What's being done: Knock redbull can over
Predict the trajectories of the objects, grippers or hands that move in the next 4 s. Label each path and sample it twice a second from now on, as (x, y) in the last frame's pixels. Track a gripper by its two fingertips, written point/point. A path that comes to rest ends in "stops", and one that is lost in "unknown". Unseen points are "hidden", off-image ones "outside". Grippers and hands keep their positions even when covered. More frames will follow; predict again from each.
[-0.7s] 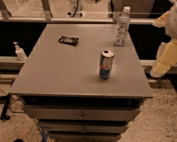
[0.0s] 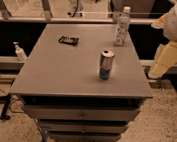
blue and silver Red Bull can: (106, 64) (106, 64) (106, 64) (105, 63) (103, 62) (98, 62) (84, 61) (84, 60) (84, 60)
robot gripper: (151, 75)/(152, 25) (139, 76)/(143, 34) (126, 77)/(135, 42) (112, 76)/(120, 44) (97, 75)/(106, 46) (85, 72)/(95, 45) (79, 65)/(89, 39) (87, 65)/(95, 38) (102, 66)/(110, 36)

